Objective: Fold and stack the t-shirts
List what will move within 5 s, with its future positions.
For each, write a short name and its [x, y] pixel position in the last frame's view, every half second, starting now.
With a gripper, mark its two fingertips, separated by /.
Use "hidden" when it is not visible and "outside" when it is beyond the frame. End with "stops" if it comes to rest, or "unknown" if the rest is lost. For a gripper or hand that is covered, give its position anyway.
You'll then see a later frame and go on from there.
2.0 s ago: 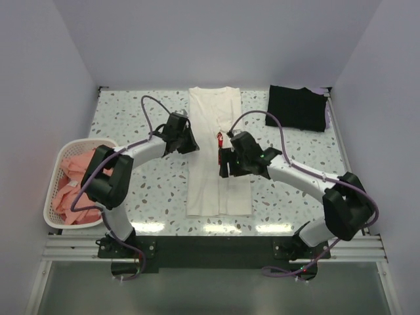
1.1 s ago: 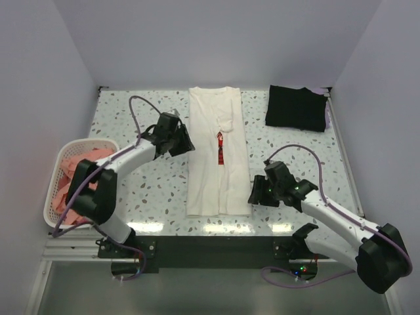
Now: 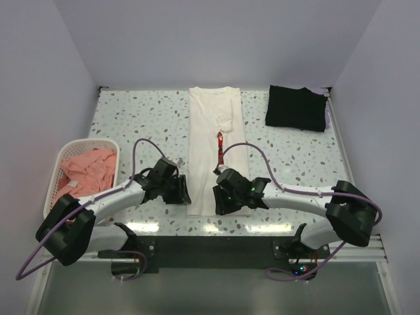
robot's left gripper: [183, 202]/[190, 201] [185, 203]/[191, 203] [187, 203]/[189, 203] [186, 204]/[189, 203] [199, 163]/[203, 162] [196, 169]/[198, 168] [195, 168]/[198, 167] [192, 163]/[197, 162] [185, 200]/[190, 199] [185, 212]/[192, 211] [189, 214]/[195, 214]
robot's right gripper: [216, 212]/[223, 210] [214, 211]/[219, 209] [217, 209]/[217, 209] [221, 213]/[222, 213] [221, 213]/[222, 213] [223, 211]/[223, 211] [222, 215]/[229, 212] [239, 199]/[250, 199] [250, 209]/[261, 211] [248, 211]/[257, 213] [247, 212]/[254, 214]

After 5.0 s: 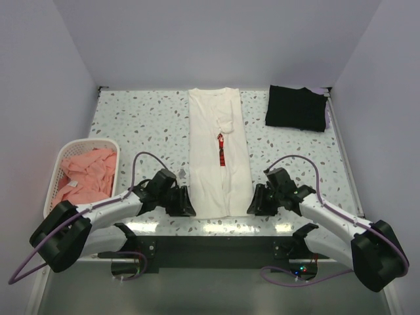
white t-shirt: [220, 154] [219, 156] [219, 155] [219, 148] [219, 141] [219, 137] [219, 135] [219, 133] [219, 130] [220, 127] [220, 127]
robot's left gripper: [189, 215]/[195, 214] [192, 217]/[192, 217] [188, 223]/[188, 223] [198, 185]/[198, 185] [204, 161]/[204, 161] [197, 142]/[197, 142] [194, 139]/[194, 139] [194, 137]/[194, 137] [195, 132]/[195, 132] [195, 127]/[196, 126] [188, 120]/[195, 116]
robot's right gripper: [247, 212]/[254, 214] [250, 215]/[250, 215] [246, 224]/[246, 224] [239, 187]/[239, 187] [236, 157]/[236, 157] [242, 147]/[242, 147] [244, 140]/[244, 140] [244, 137]/[244, 137] [243, 134]/[243, 134] [244, 126]/[244, 127] [242, 117]/[253, 124]

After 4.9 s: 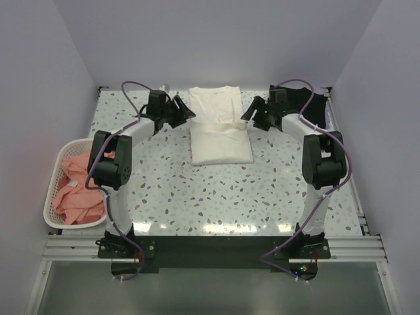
white t-shirt: [220, 127] [220, 127] [219, 131] [220, 143] [219, 159] stops
robot's left gripper: [187, 120]/[195, 115] [217, 143]/[217, 143] [213, 157]/[213, 157] [209, 180]/[209, 180] [202, 193]/[202, 193] [209, 189]/[209, 189] [212, 190]/[212, 190] [212, 193]/[212, 193] [211, 196]/[211, 196] stops
robot's right gripper: [242, 118]/[253, 125] [224, 139]/[231, 141] [230, 155]/[236, 157] [231, 175]/[237, 177] [235, 179]/[244, 180] [226, 155]/[234, 152] [223, 158]/[230, 156] [223, 153]/[224, 152] [221, 154]/[226, 152] [219, 156]/[224, 154] [220, 157]/[221, 156]

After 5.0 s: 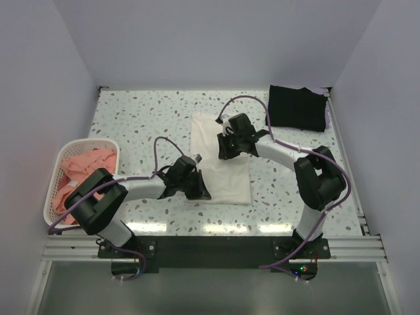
robot's left gripper: [210, 197]/[210, 197] [210, 197]/[210, 197] [203, 170]/[206, 170] [188, 161]/[190, 160] [189, 156]/[192, 155] stops
robot's right gripper: [219, 157]/[221, 156] [222, 157]/[222, 157] [231, 146]/[241, 145] [248, 154]/[257, 155] [245, 154]/[254, 155] [242, 156]/[248, 158] [242, 155]/[248, 157] [250, 157]/[257, 159] [246, 158]/[251, 160] [243, 155]/[246, 157] [246, 155]/[246, 155]

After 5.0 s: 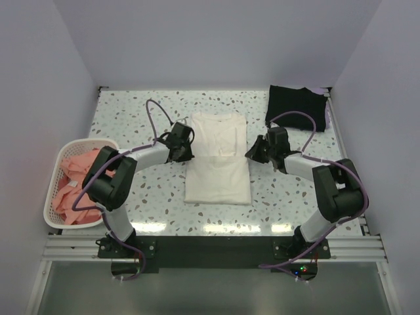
robot's left gripper: [190, 157]/[190, 157] [187, 156]/[187, 156] [182, 150]/[187, 148] [214, 149]/[214, 149] [213, 156]/[213, 156] [211, 156]/[211, 156] [205, 153]/[206, 153] [187, 163]/[193, 161] [178, 196]/[185, 194] [183, 199]/[188, 198] [185, 201]/[189, 200]
robot's right gripper: [246, 154]/[247, 155] [249, 153]/[249, 153] [248, 147]/[256, 150] [222, 151]/[224, 152] [224, 156]/[224, 156] [231, 155]/[232, 156] [236, 154]/[237, 155] [246, 157]/[252, 161] [249, 198]/[255, 202] [245, 201]/[250, 204] [244, 200]/[248, 203]

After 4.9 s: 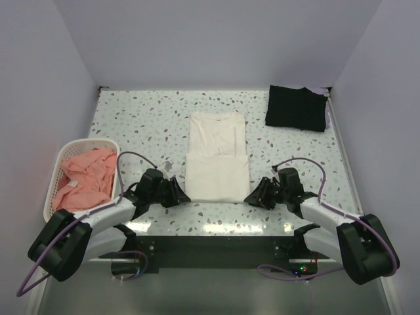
white t-shirt: [217, 158] [217, 158] [218, 164] [219, 158] [219, 147] [219, 131] [219, 127] [219, 127] [219, 132] [216, 164] [213, 192]
robot's left gripper: [185, 201]/[190, 200] [187, 201]/[187, 201] [186, 206]/[186, 206] [190, 189]/[190, 189] [195, 149]/[195, 149] [195, 110]/[195, 110] [176, 105]/[183, 98] [212, 116]/[212, 116] [212, 135]/[212, 135] [210, 173]/[210, 173] [197, 190]/[199, 190]
robot's right gripper: [245, 200]/[248, 203] [247, 203]/[248, 203] [250, 207]/[250, 207] [250, 189]/[250, 189] [246, 148]/[246, 148] [241, 104]/[241, 104] [240, 93]/[248, 100] [224, 117]/[231, 119] [233, 137]/[239, 139] [237, 174]/[243, 175] [240, 183]/[248, 184]

